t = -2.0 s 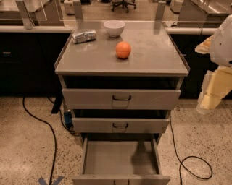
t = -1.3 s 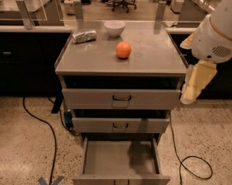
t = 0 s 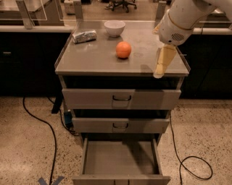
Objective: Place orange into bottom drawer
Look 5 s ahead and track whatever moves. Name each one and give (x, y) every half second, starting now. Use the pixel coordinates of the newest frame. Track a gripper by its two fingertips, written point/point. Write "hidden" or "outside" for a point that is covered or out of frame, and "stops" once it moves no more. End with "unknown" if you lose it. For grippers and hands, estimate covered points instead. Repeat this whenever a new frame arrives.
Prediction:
robot gripper: (157, 76)/(153, 31) (153, 68)/(148, 25) (149, 63)/(144, 23) (144, 59)/(139, 22) (138, 59)/(133, 23) (133, 59)/(126, 24) (129, 60)/(120, 28) (127, 65)/(118, 34) (127, 66)/(118, 37) (126, 65)/(118, 38) (123, 60)/(118, 43)

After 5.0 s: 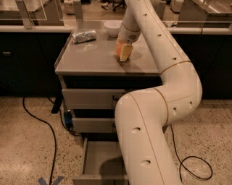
orange: (124, 51) (125, 51) (125, 50) (125, 49) (126, 42) (127, 33) (130, 28) (136, 28) (134, 39) (131, 45) (130, 62)
robot gripper: (123, 60)/(118, 43) (123, 59)/(119, 45) (123, 58)/(119, 44) (123, 56)/(119, 42) (124, 49)/(120, 34) (125, 41)/(120, 24) (128, 36)/(122, 18) (133, 37)/(126, 17) (132, 47)/(125, 27) (128, 54)/(122, 33) (127, 71)/(121, 51)

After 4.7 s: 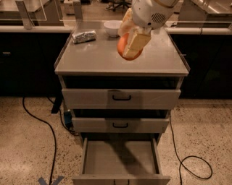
orange: (130, 47) (130, 70) (131, 93) (132, 114) (132, 121) (127, 134) (125, 144) (124, 149) (120, 152) (119, 153) (121, 157)
robot gripper: (127, 56)/(120, 35) (128, 79)/(122, 59) (128, 102)/(123, 82) (129, 123)/(124, 104) (129, 130)/(125, 110) (124, 143)/(121, 124) (122, 153)/(119, 134) (121, 158)/(118, 141) (117, 160)/(116, 144) (116, 161)/(115, 146) (117, 163)/(116, 151)

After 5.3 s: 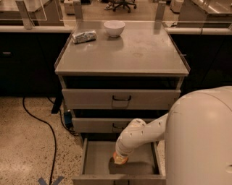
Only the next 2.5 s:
orange: (121, 157) (119, 160) (116, 161) (114, 161) (121, 160) (128, 159)
robot gripper: (117, 163)/(116, 151) (115, 165)/(115, 154) (113, 165)/(113, 155) (112, 162)/(112, 154) (113, 159)/(112, 152) (114, 156)/(113, 150)

